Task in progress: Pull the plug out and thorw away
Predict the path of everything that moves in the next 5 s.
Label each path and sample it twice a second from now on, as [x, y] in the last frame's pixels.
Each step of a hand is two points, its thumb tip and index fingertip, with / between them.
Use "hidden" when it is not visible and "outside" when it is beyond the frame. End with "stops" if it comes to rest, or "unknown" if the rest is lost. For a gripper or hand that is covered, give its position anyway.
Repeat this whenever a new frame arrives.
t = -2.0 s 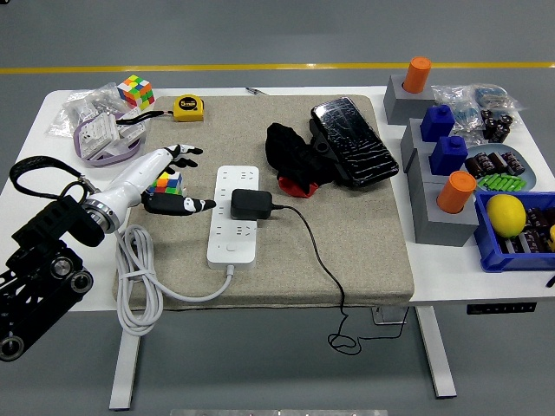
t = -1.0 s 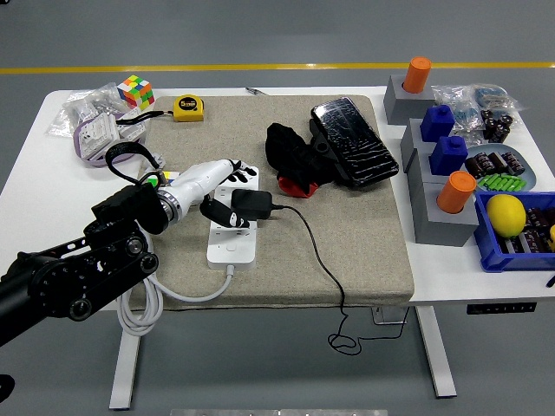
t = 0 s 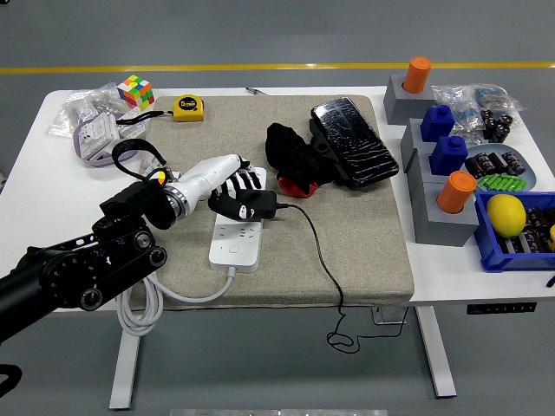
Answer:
black power adapter plug: [257, 204] [268, 189] [306, 221] [311, 234] [307, 248] [304, 252] stops
white and black robot hand: [254, 213]/[260, 187] [271, 192]/[268, 171] [310, 224]/[308, 203] [316, 232]/[314, 204] [313, 226]/[310, 163] [289, 209]/[273, 144] [235, 242]/[240, 218] [222, 259]/[234, 234] [226, 272]/[238, 247] [225, 267]/[238, 242] [221, 229]/[228, 199]
human hand on the left: outside [49, 2]/[54, 11] [176, 51]/[185, 73] [241, 124]/[249, 153] [235, 139]/[242, 166] [239, 140]/[243, 167] [242, 148]/[241, 168] [243, 149]/[241, 168] [243, 149]/[241, 168] [238, 144]/[236, 164] [182, 101]/[177, 122]
human hand on the right: outside outside outside [186, 5]/[192, 8] [201, 6]/[207, 7] [206, 7]/[208, 10] [206, 8]/[207, 12] [204, 9]/[206, 13] [203, 9]/[204, 11] [202, 8]/[204, 11] [214, 5]/[218, 8]

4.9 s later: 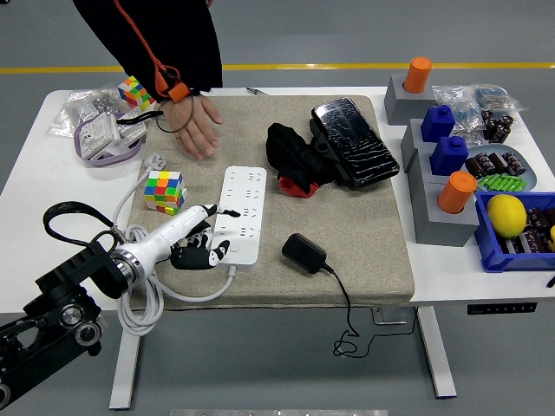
white and black robot hand: [228, 242]/[239, 215] [191, 177]/[184, 137] [144, 143]/[116, 108] [134, 139]/[101, 106] [136, 143]/[103, 111] stops
human hand on the left: [221, 122]/[217, 146] [25, 15]/[16, 26] [25, 28]/[18, 37] outside outside outside outside outside outside outside outside
human hand on the right: [206, 3]/[210, 6] [244, 12]/[250, 18] outside outside outside outside outside outside outside outside outside

